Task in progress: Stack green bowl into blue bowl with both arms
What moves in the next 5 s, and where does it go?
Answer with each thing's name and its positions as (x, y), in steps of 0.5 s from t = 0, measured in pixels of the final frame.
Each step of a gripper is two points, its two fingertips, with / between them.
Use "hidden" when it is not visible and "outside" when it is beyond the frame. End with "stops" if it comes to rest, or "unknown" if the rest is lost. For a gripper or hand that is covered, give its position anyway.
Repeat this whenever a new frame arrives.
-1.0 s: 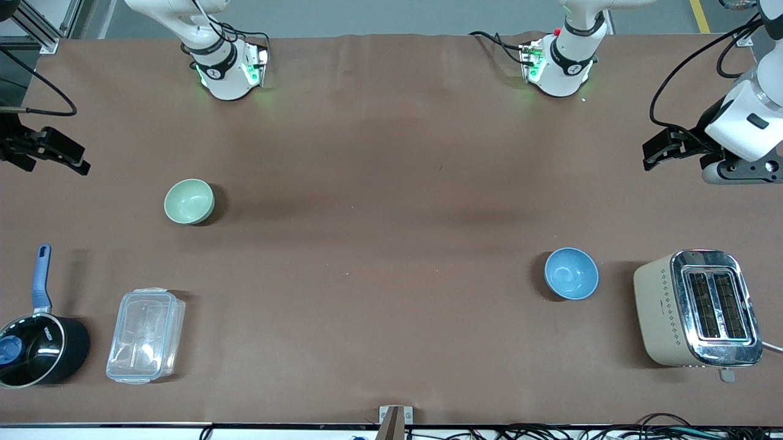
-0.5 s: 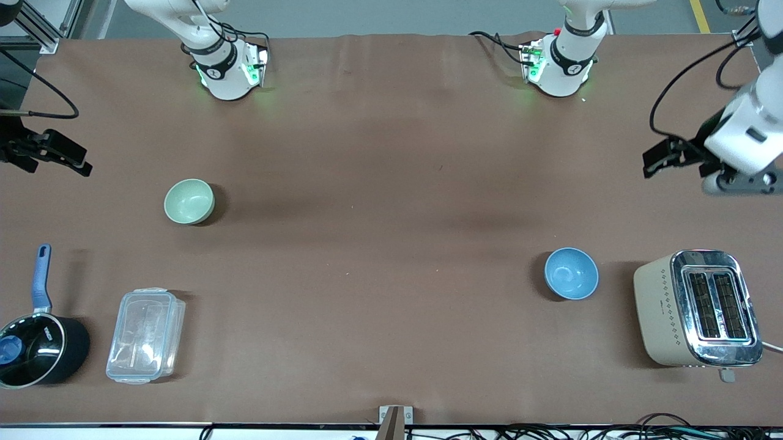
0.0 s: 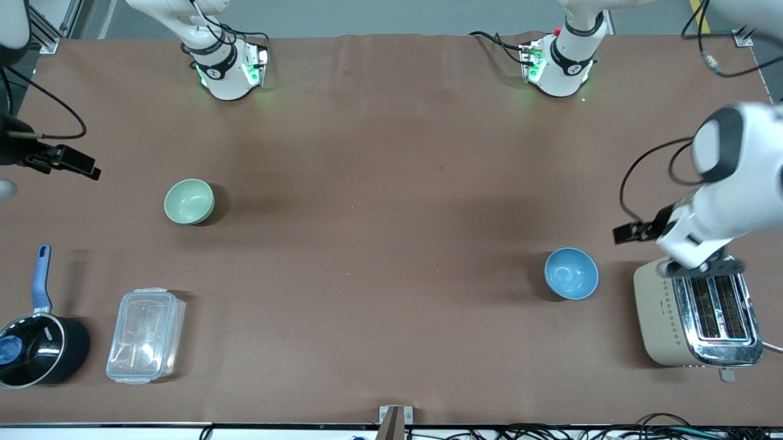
green bowl: (190, 202) (190, 202) (190, 202) (190, 202) (190, 202) (197, 196) (198, 195) (262, 210) (336, 215) (361, 222) (367, 222)
blue bowl: (571, 273) (571, 273) (571, 273) (558, 276) (483, 262) (406, 239) (377, 230) stops
robot's left gripper: (616, 242)/(657, 239) (584, 270)/(618, 268) (586, 272)/(598, 271) (585, 277)/(587, 277) (509, 261)/(510, 261) (412, 229)/(413, 229) (393, 225)/(396, 224) (406, 255)/(433, 246) (529, 276)/(567, 260) (619, 270)/(661, 253) (649, 225)/(700, 212)
robot's right gripper: (53, 169)/(97, 175) (102, 183)/(138, 189) (128, 179)/(159, 186) (152, 184)/(177, 190) (172, 186)/(187, 189) (175, 192)/(177, 192) (172, 187)/(173, 187) (243, 205)/(244, 205) (319, 206)/(320, 207) (343, 212)/(344, 213) (354, 208)/(356, 209)

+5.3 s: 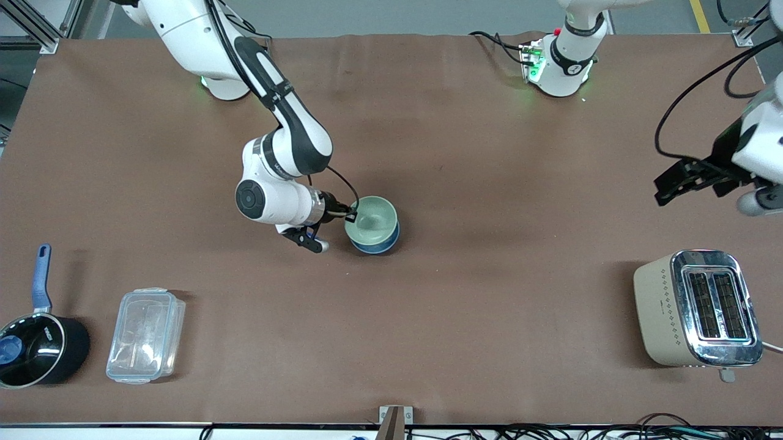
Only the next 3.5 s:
robot's left gripper: (661, 201)/(714, 192) (693, 159)/(747, 150) (667, 149)/(719, 143) (667, 148)/(719, 143) (677, 149)/(729, 142) (674, 149)/(727, 142) stops
robot's right gripper: (352, 210)/(354, 211) (352, 215)/(354, 216) (355, 212)/(359, 214) (331, 224)/(351, 234) (218, 236)/(252, 249) (96, 196)/(139, 204) (19, 155)/(70, 162) (9, 156)/(62, 162)

